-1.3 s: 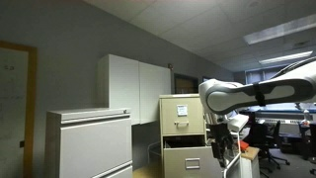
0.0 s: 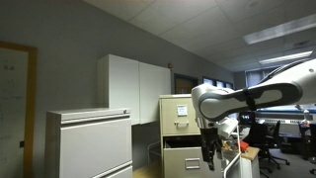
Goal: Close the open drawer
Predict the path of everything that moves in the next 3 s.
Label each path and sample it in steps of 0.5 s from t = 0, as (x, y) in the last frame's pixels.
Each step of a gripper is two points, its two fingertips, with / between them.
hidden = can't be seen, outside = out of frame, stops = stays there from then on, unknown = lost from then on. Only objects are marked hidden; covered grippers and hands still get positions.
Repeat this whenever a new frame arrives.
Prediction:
beige filing cabinet drawer: (191, 165) (191, 165) (191, 165) (189, 163) (187, 159) (185, 156) (185, 155)
robot gripper: (212, 170)/(220, 159) (191, 172)/(199, 165) (177, 169)/(187, 168) (176, 160)/(186, 163) (174, 153)/(183, 156) (173, 147)/(181, 151) (172, 144)/(180, 148)

